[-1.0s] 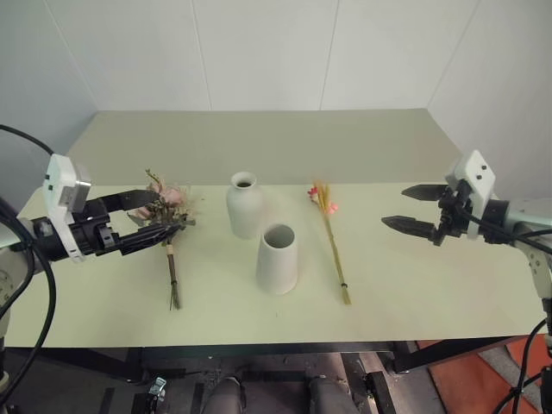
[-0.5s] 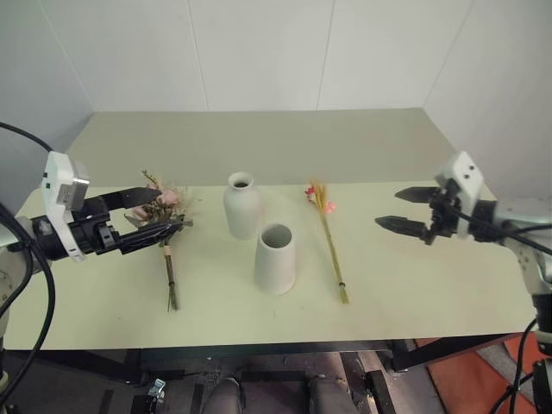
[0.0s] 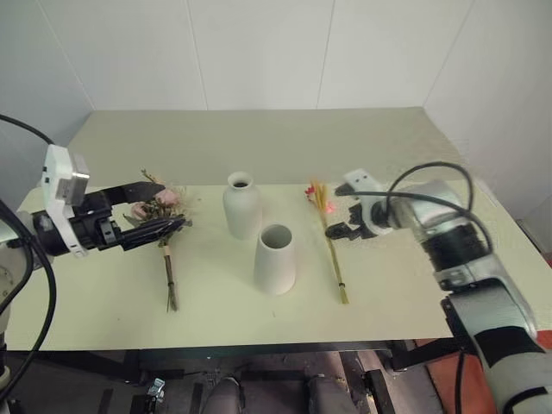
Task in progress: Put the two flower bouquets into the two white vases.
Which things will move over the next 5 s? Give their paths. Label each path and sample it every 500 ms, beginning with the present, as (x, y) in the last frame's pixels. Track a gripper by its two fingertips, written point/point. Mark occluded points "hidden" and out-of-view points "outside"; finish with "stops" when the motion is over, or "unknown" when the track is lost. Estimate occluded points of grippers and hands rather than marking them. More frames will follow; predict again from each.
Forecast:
wheat bouquet with small pink flowers: (328, 229) (329, 229) (291, 144) (242, 47) (247, 69) (252, 90) (254, 132) (250, 146) (253, 144) (256, 144) (259, 143)
pink rose bouquet: (163, 223) (163, 223) (163, 223) (163, 223) (163, 223) (163, 223) (163, 223) (163, 223) (163, 223) (161, 201) (178, 143)
left gripper: (166, 187)/(186, 220) (162, 191)/(185, 224) (163, 188)/(185, 221) (165, 185)/(185, 217) (162, 188)/(185, 218) (159, 192)/(184, 219) (157, 201)/(185, 222) (160, 241)/(200, 249) (161, 248)/(189, 253) (166, 236)/(180, 245) (187, 188)/(194, 204)
right gripper: (335, 191)/(325, 233) (319, 198)/(323, 226) (288, 110)/(288, 128) (246, 9)/(241, 11) (252, 42)/(237, 50) (258, 75)/(234, 89) (263, 123)/(237, 150) (279, 173)/(278, 208) (304, 176)/(307, 212) (314, 174)/(317, 210) (324, 177)/(325, 213)

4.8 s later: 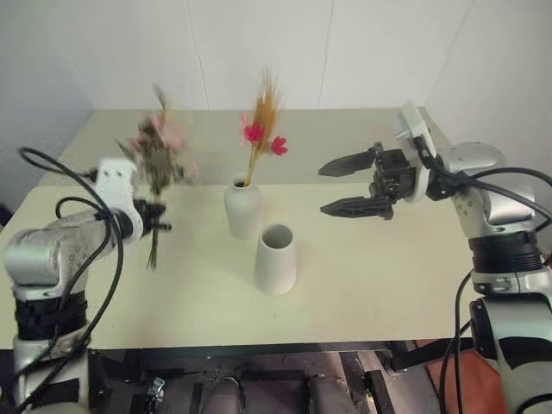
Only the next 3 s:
wheat bouquet with small pink flowers: (258, 143) (260, 143) (260, 146) (253, 147) (246, 149) (253, 148) (255, 147)
pink rose bouquet: (157, 167) (210, 106) (281, 60) (310, 90) (338, 119) (338, 184) (324, 191)
left gripper: (165, 208)/(171, 228) (221, 157)/(228, 168) (287, 129)/(297, 135) (291, 151)/(300, 162) (294, 173)/(303, 189) (248, 165)/(262, 193) (201, 158)/(216, 190)
right gripper: (317, 173)/(319, 209) (334, 184)/(334, 220) (348, 192)/(346, 228) (354, 193)/(350, 228) (361, 193)/(354, 229) (361, 190)/(353, 226) (362, 188)/(354, 224)

